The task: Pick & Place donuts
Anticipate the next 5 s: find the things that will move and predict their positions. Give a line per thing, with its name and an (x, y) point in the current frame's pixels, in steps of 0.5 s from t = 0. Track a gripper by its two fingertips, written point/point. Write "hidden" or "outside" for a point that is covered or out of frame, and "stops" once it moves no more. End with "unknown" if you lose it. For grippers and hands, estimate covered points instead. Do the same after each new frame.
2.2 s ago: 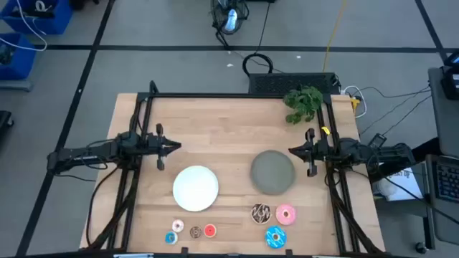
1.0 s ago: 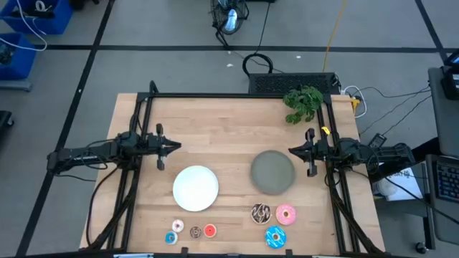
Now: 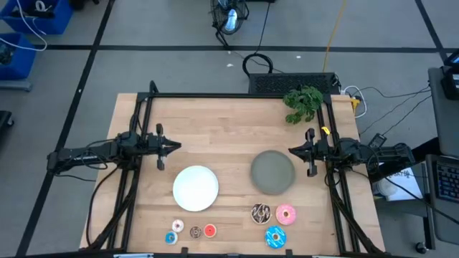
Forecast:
robot's left gripper: (182, 144)/(182, 145) (182, 144)/(182, 145) (182, 144)/(182, 145) (182, 144)/(182, 145) (182, 144)/(182, 145) (182, 143)/(182, 145) (181, 143)/(180, 144) (182, 150)/(182, 151) (173, 174)/(174, 176) (171, 214)/(172, 216) (173, 226)/(176, 236)

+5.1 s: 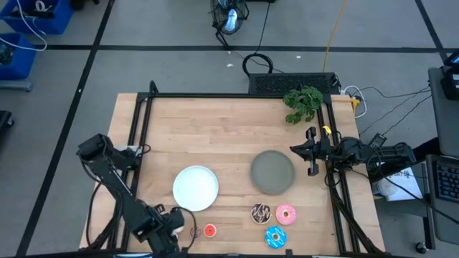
robot's left gripper: (172, 229)/(176, 241) (172, 233)/(175, 250) (169, 231)/(172, 248) (170, 230)/(173, 246) (166, 231)/(169, 244) (169, 234)/(171, 240) (181, 216)/(182, 220) (189, 187)/(189, 192) (206, 174)/(206, 180) (203, 178)/(203, 184) (201, 176)/(201, 187)

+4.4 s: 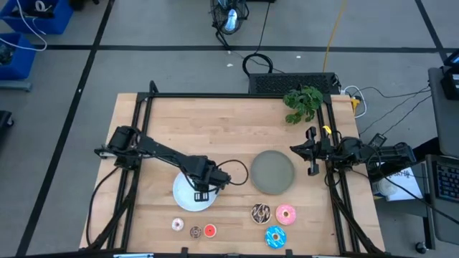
robot's left gripper: (203, 177)/(203, 183) (201, 177)/(201, 186) (199, 170)/(200, 187) (194, 191)/(193, 200) (173, 215)/(173, 216) (173, 225)/(173, 225) (169, 213)/(173, 224) (177, 216)/(179, 235) stops

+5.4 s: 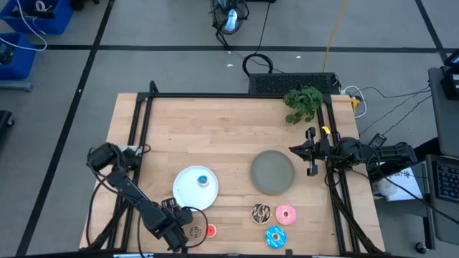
robot's left gripper: (179, 219)/(181, 230) (178, 217)/(180, 230) (183, 202)/(183, 214) (192, 180)/(192, 191) (188, 176)/(190, 186) (193, 178)/(195, 187) (192, 178)/(193, 187) (190, 175)/(193, 189) (195, 170)/(198, 187) (202, 193)/(203, 199) (206, 207)/(206, 208)

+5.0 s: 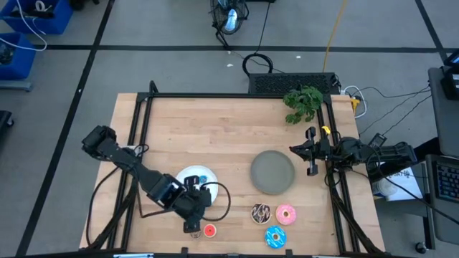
robot's left gripper: (206, 207)/(206, 208) (211, 212)/(211, 213) (207, 221)/(207, 222) (197, 230)/(197, 231) (200, 226)/(200, 236) (199, 224)/(198, 243) (200, 223)/(198, 241) (199, 224)/(197, 242) (198, 223)/(196, 241) (198, 223)/(195, 240) (196, 228)/(195, 236)

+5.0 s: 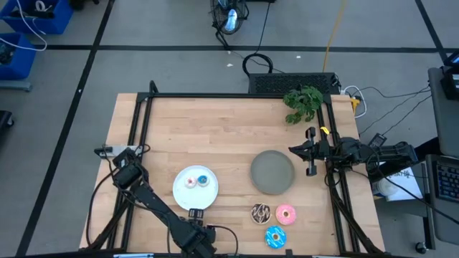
robot's left gripper: (196, 228)/(195, 236) (193, 215)/(193, 225) (189, 183)/(190, 192) (191, 190)/(191, 199) (192, 195)/(192, 203) (192, 192)/(193, 202) (192, 191)/(193, 204) (206, 193)/(207, 207) (222, 214)/(221, 219) (226, 226)/(226, 226) (226, 229)/(226, 230)

